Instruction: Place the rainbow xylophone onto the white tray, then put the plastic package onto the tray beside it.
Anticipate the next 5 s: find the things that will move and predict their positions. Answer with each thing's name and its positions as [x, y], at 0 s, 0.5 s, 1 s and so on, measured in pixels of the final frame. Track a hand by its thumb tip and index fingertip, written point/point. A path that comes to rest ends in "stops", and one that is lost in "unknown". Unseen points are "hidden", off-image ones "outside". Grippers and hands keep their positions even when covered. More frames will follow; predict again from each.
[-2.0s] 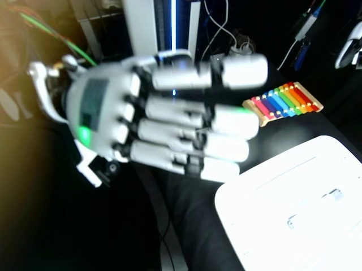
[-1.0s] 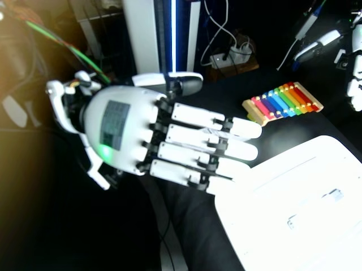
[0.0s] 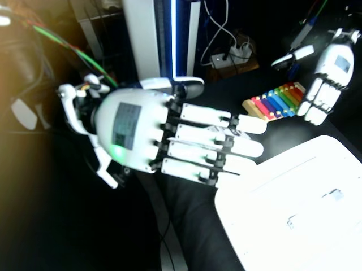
rainbow xylophone: [283, 104] [283, 104] [283, 104] [283, 104] [284, 103] [286, 103] [296, 102] [312, 95] [328, 115] [343, 152] [349, 180]
left robot hand: [203, 85]/[265, 126] [203, 85]/[265, 126] [203, 85]/[266, 123] [204, 84]/[267, 121] [204, 83]/[267, 120] [205, 86]/[266, 120] [206, 88]/[266, 121] [206, 89]/[266, 120] [207, 90]/[267, 119] [208, 92]/[270, 119] [210, 93]/[272, 118]
right robot hand: [273, 65]/[299, 115] [268, 70]/[291, 121] [265, 75]/[286, 126] [270, 85]/[284, 128] [271, 86]/[284, 127] [271, 86]/[280, 121] [278, 86]/[290, 118] [293, 82]/[314, 111] [306, 100]/[335, 133] [318, 133]/[352, 174] [322, 160]/[361, 206]

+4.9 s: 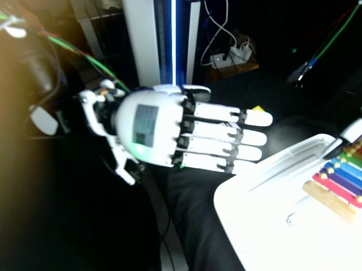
rainbow xylophone: [350, 178] [346, 187] [335, 191] [330, 193] stops
left robot hand: [210, 93]/[271, 119] [210, 92]/[273, 116] [210, 90]/[274, 112] [213, 86]/[280, 104] [209, 79]/[279, 96] [196, 78]/[271, 95] [192, 91]/[255, 115] [191, 99]/[244, 131] [191, 99]/[241, 136] [190, 104]/[243, 138] [185, 110]/[237, 143]
right robot hand: [322, 158]/[361, 203] [318, 170]/[361, 216] [309, 171]/[359, 221] [306, 171]/[353, 222] [304, 162]/[361, 202] [307, 142]/[361, 178] [309, 123]/[361, 164] [310, 110]/[361, 156] [304, 109]/[357, 156] [300, 106]/[349, 154] [296, 105]/[345, 154]

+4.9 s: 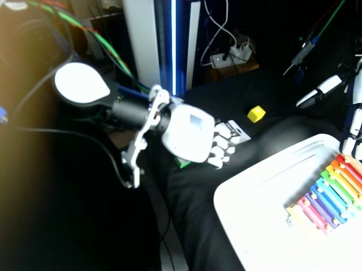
plastic package: [208, 140] [208, 140] [208, 140] [208, 140] [204, 139] [200, 138] [199, 137] [201, 138] [210, 145] [219, 151] [228, 162]
green block: [182, 160] hidden hidden hidden hidden hidden [135, 191] hidden hidden hidden hidden
left robot hand: [186, 108]/[238, 141] [182, 117]/[233, 151] [182, 124]/[231, 158] [182, 127]/[230, 161] [183, 133]/[220, 160] [184, 137]/[205, 154] [185, 139]/[197, 150] [189, 140]/[201, 150] [202, 140]/[216, 149] [216, 140]/[230, 148] [233, 138]/[249, 148]
right robot hand: [297, 106]/[346, 154] [295, 105]/[341, 154] [293, 105]/[340, 154] [292, 104]/[338, 153] [292, 104]/[337, 152] [291, 105]/[335, 153] [291, 105]/[334, 153] stops

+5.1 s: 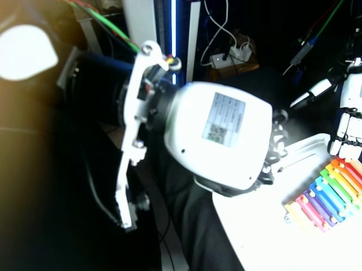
rainbow xylophone: [327, 194] [327, 194] [327, 194] [327, 194] [327, 194] hidden hidden [329, 193] [331, 193] [334, 194] [335, 195]
plastic package: [230, 164] [243, 173] [249, 176] [252, 181] [256, 198] [260, 210] [263, 211] [266, 210] [270, 218] [271, 228] [271, 231]
left robot hand: [236, 138]/[253, 147] [252, 141]/[269, 151] [257, 145]/[273, 155] [255, 145]/[270, 154] [282, 153]/[302, 164] [300, 167]/[322, 180] [291, 170]/[311, 181] [277, 171]/[294, 179] [265, 175]/[281, 182] [252, 179]/[287, 194] [248, 174]/[310, 196]
right robot hand: [291, 107]/[333, 154] [289, 106]/[330, 153] [288, 105]/[329, 152] [291, 103]/[333, 150] [292, 102]/[334, 149] [291, 102]/[333, 149] [290, 101]/[332, 148] [288, 100]/[330, 147] stops

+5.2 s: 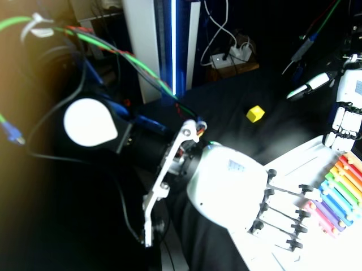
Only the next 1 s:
left robot hand: [248, 171]/[320, 195] [233, 146]/[331, 187] [218, 104]/[313, 126]
right robot hand: [287, 98]/[328, 146] [300, 98]/[353, 139] [312, 76]/[361, 116]

